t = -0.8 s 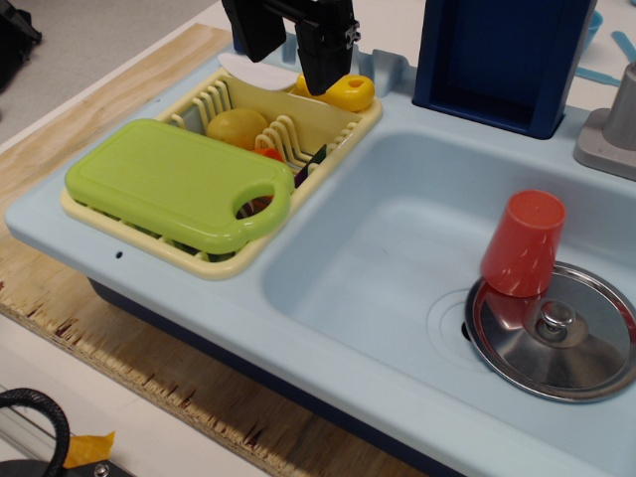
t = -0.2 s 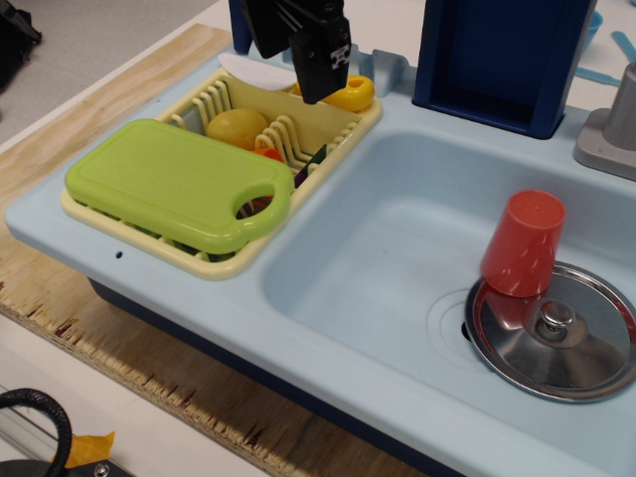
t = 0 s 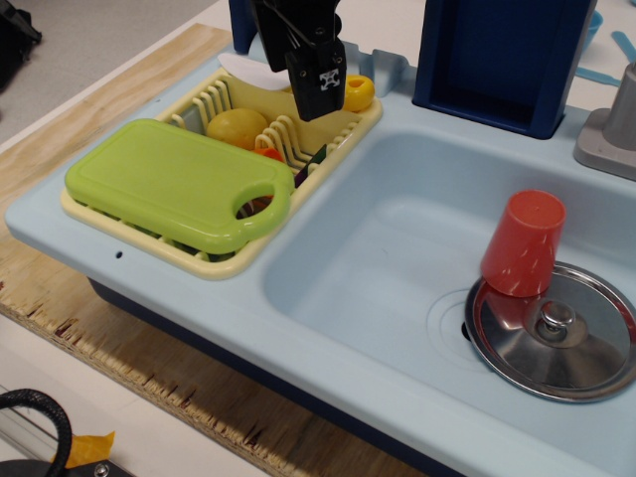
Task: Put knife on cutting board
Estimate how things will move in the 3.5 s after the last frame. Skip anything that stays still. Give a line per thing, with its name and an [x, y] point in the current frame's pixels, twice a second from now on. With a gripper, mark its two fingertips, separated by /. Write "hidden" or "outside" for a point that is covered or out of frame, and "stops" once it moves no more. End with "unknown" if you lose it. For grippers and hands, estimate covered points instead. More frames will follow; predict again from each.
toy knife with yellow handle: [302, 83] [301, 84] [299, 88] [290, 87] [258, 41] [200, 93] [170, 149] [163, 171]
black robot gripper: [283, 68]/[321, 114] [306, 73]/[330, 116] [322, 79]/[335, 113] [322, 77]/[329, 96] [298, 37]/[304, 57] [245, 81]/[254, 102] [215, 132]/[224, 154] [199, 149]/[209, 170]

